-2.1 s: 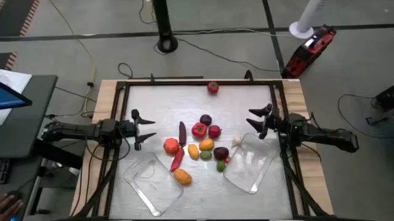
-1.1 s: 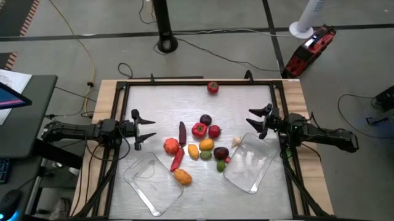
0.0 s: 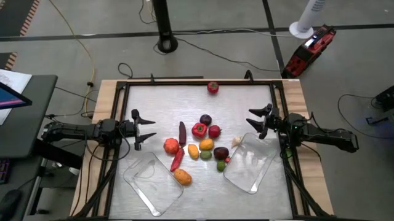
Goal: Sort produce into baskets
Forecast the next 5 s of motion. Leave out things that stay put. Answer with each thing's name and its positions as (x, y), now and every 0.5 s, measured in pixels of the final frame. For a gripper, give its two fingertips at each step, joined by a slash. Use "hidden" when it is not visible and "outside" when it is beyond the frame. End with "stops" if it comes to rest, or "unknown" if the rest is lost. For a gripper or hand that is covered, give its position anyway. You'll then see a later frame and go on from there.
small orange pumpkin: (171, 146) (171, 146) (171, 146) (171, 146) (171, 146) (171, 146) (170, 146) (163, 147) (159, 154) (156, 162) (153, 171)
robot's left gripper: (156, 124)/(157, 133) (154, 120)/(154, 129) (148, 111)/(149, 119) (164, 123)/(165, 132) (173, 129)/(175, 141) (175, 141)/(177, 154) (170, 138)/(171, 152) (164, 139)/(165, 149) (171, 136)/(171, 147) (161, 159)/(163, 170) (160, 156)/(165, 171)
robot's right gripper: (246, 120)/(249, 111) (246, 119)/(249, 111) (249, 116)/(251, 107) (246, 118)/(248, 109) (238, 119)/(241, 108) (233, 120)/(236, 108) stops

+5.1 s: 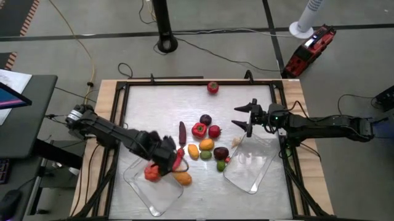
red chili pepper: (177, 160) (177, 160) (177, 160) (174, 158) (174, 156) (176, 155) hidden hidden (154, 199) stops
robot's left gripper: (163, 147)/(170, 161) (173, 144)/(180, 153) (176, 151)/(182, 160) (177, 148)/(181, 155) (178, 148)/(180, 151) (177, 155)/(178, 159) (158, 169)/(160, 176) (174, 158)/(177, 169) (175, 128)/(180, 137) (178, 123)/(184, 132) (179, 127)/(185, 134)

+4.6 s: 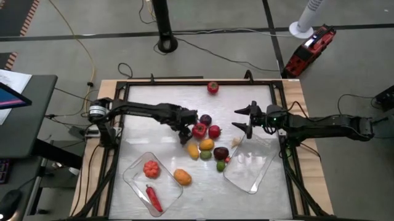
dark purple chili pepper: (182, 134) (181, 132) (173, 134) (174, 137) (173, 144) (162, 164) (162, 172) (162, 181) (162, 187) stops
robot's left gripper: (178, 124)/(184, 131) (179, 127)/(185, 135) (173, 129)/(177, 136) (170, 132)/(172, 135) (181, 141)/(183, 145) (166, 164)/(167, 169) (162, 168)/(164, 177) (189, 162)/(192, 173) (193, 172)/(195, 182) (192, 171)/(192, 184) (187, 171)/(186, 184)

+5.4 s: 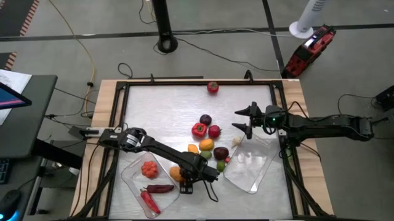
potato: (178, 174) (178, 173) (182, 165) (171, 170) (151, 176) (163, 183) stops
robot's left gripper: (185, 170)/(184, 181) (185, 170)/(184, 179) (189, 161)/(188, 170) (181, 164)/(181, 174) (160, 168)/(162, 178) (163, 164)/(167, 176) (183, 147)/(186, 159) (191, 139)/(191, 151) (194, 129)/(195, 142) (197, 129)/(198, 141) (186, 114)/(191, 126)
robot's right gripper: (232, 124)/(235, 112) (232, 124)/(235, 112) (232, 124)/(235, 112) (232, 124)/(235, 113) (232, 124)/(235, 113) (232, 124)/(235, 113) (232, 124)/(235, 113) (232, 124)/(235, 113) (232, 129)/(233, 117) (223, 133)/(225, 121) (212, 134)/(214, 120)

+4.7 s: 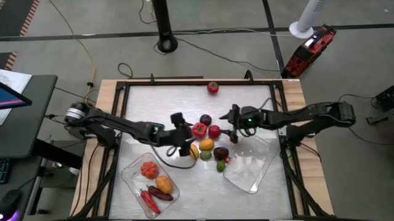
red pomegranate: (214, 131) (214, 131) (216, 130) (224, 133) (236, 148) (243, 159) (244, 156) (246, 153) stops
robot's left gripper: (193, 125)/(196, 137) (185, 108)/(191, 120) (185, 110)/(189, 122) (185, 111)/(189, 124) (185, 111)/(190, 123) (186, 114)/(190, 126) (178, 112)/(180, 126) (171, 111)/(174, 125) stops
robot's right gripper: (217, 131)/(219, 119) (211, 135)/(212, 121) (212, 135)/(214, 124) (219, 135)/(220, 123) (243, 158)/(243, 144) (243, 156)/(245, 142) (222, 154)/(223, 140) (221, 157)/(220, 143) (223, 153)/(221, 140) (224, 148)/(224, 135) (242, 155)/(244, 142)

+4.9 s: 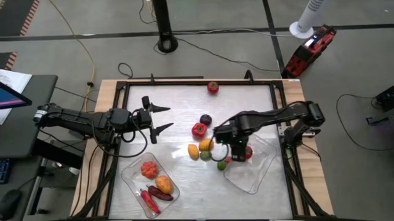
red pomegranate: (246, 152) (245, 153) (244, 154) (242, 156) (240, 158) stops
dark red apple: hidden (249, 147) (253, 151) (257, 155) (255, 158) stops
red tomato: (212, 87) (212, 87) (212, 87) (212, 87) (212, 87) (212, 87) (212, 87) (212, 87) (211, 90) (213, 102) (219, 114)
robot's right gripper: (238, 152)/(239, 139) (248, 154)/(251, 140) (242, 146)/(245, 131) (217, 118)/(222, 103) (206, 93)/(215, 82) (204, 91)/(214, 82) (207, 90)/(217, 82) (206, 93)/(216, 85) (207, 92)/(215, 86) (210, 105)/(216, 96) (227, 134)/(229, 121)

